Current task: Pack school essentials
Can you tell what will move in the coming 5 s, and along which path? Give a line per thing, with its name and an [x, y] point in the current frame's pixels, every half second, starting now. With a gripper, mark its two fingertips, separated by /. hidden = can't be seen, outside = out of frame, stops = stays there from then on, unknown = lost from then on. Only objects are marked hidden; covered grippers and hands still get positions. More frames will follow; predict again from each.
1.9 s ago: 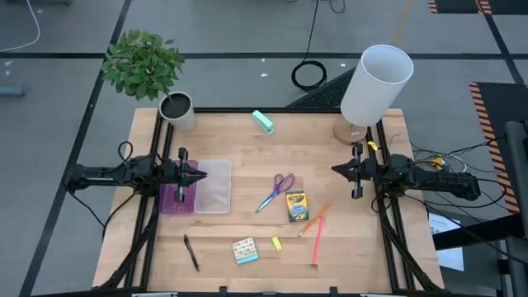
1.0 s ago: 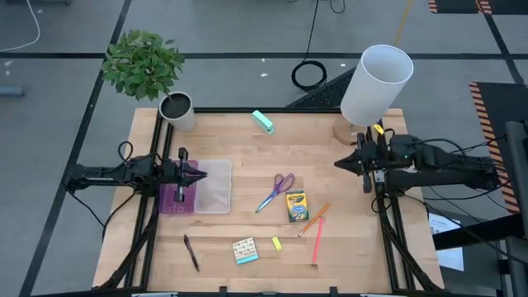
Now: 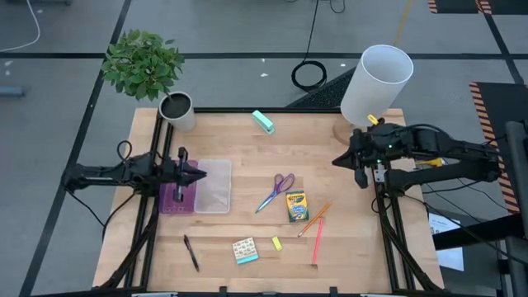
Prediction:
robot's left gripper: [206, 174]/[206, 176] [215, 175]/[215, 177] [234, 190]/[233, 192] [253, 191]/[252, 193] stops
robot's right gripper: [333, 163]/[333, 163] [327, 171]/[327, 171] [324, 185]/[324, 185] [321, 205]/[321, 205] [326, 212]/[325, 208] [326, 213]/[325, 205] [325, 212]/[324, 206] [325, 212]/[324, 211] [324, 214]/[323, 213] stops

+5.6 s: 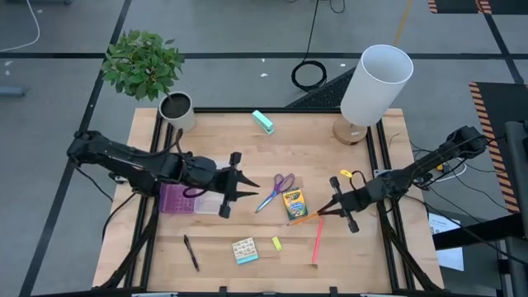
orange pencil: [310, 217] [312, 206] [314, 199] [314, 196] [314, 195] [304, 189] [291, 183] [278, 176] [248, 179] [223, 183] [220, 185]
robot's left gripper: [260, 186]/[259, 193] [285, 182]/[283, 200] [303, 179]/[303, 200] [311, 183]/[311, 198] [311, 192]/[311, 199] [311, 193]/[311, 199] [309, 194]/[309, 195] [276, 170]/[276, 171] [238, 162]/[239, 163] [225, 168]/[226, 169] [224, 170]/[226, 171]
robot's right gripper: [318, 214]/[317, 213] [319, 206]/[319, 205] [319, 198]/[318, 197] [318, 197]/[318, 196] [320, 196]/[320, 194] [320, 196]/[320, 195] [320, 195]/[319, 193] [316, 195]/[316, 180] stops

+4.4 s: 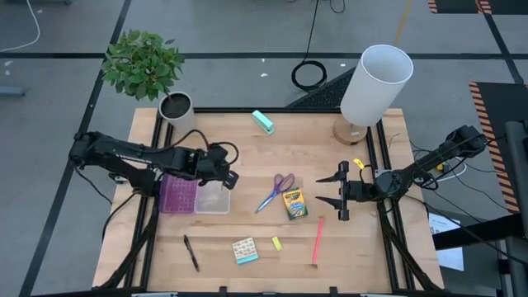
robot's left gripper: [228, 166]/[229, 167] [224, 171]/[225, 172] [224, 169]/[226, 170] [223, 170]/[226, 172] [218, 178]/[220, 179] [225, 179]/[231, 182] [237, 168]/[241, 174] [239, 170]/[243, 177] [243, 166]/[247, 173] stops
robot's right gripper: [315, 196]/[316, 182] [316, 196]/[316, 181] [315, 196]/[315, 182] [315, 197]/[315, 182] [315, 197]/[315, 183] [315, 197]/[315, 183] [317, 216]/[314, 203] [320, 235]/[316, 223] [319, 239]/[316, 232] [318, 242]/[314, 235] [318, 241]/[316, 240]

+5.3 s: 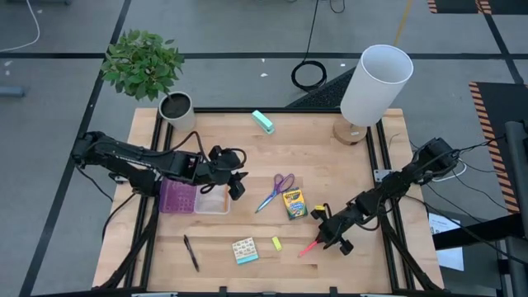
pink pencil: [317, 242] [317, 242] [314, 237] [309, 226] [305, 214] [303, 208] [302, 207] [301, 206] [302, 203] [285, 195] [246, 184]
robot's left gripper: [244, 166]/[248, 173] [246, 166]/[250, 174] [251, 175]/[254, 187] [262, 185]/[264, 206] [268, 190]/[269, 211] [286, 198]/[286, 219] [287, 198]/[287, 213] [287, 200]/[287, 206] [287, 202]/[287, 204] [265, 197]/[265, 198] [231, 190]/[231, 191]
robot's right gripper: [317, 242]/[317, 241] [316, 243]/[315, 242] [312, 238]/[311, 237] [308, 228]/[307, 227] [302, 213]/[302, 212] [301, 209]/[301, 208] [301, 207]/[301, 206] [301, 207]/[301, 206] [299, 204]/[299, 202] [301, 207]/[301, 193] [311, 208]/[309, 194]

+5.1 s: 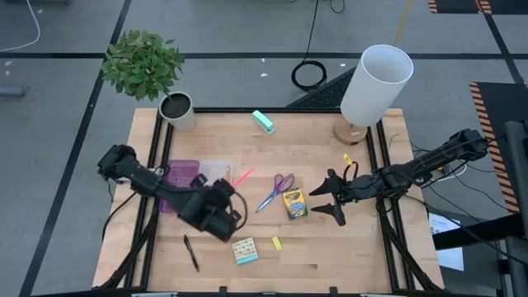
pink pencil: [238, 181] [223, 187] [212, 191] [218, 188] [219, 188] [220, 187] [221, 187] hidden [222, 187] stops
robot's left gripper: [226, 193]/[227, 193] [207, 203]/[208, 203] [205, 206]/[206, 207] [211, 197]/[212, 197] [214, 193]/[215, 193] [218, 190]/[219, 190] [221, 189]/[227, 192] [236, 182]/[240, 186] [247, 188]/[250, 193] [247, 191]/[250, 196] [248, 192]/[250, 197]
robot's right gripper: [311, 208]/[310, 195] [309, 204]/[309, 191] [309, 204]/[309, 191] [310, 204]/[309, 191] [310, 205]/[309, 191] [310, 205]/[309, 191] [309, 204]/[308, 189] [306, 197]/[307, 183] [306, 205]/[307, 193] [296, 197]/[300, 185] [281, 183]/[285, 170]

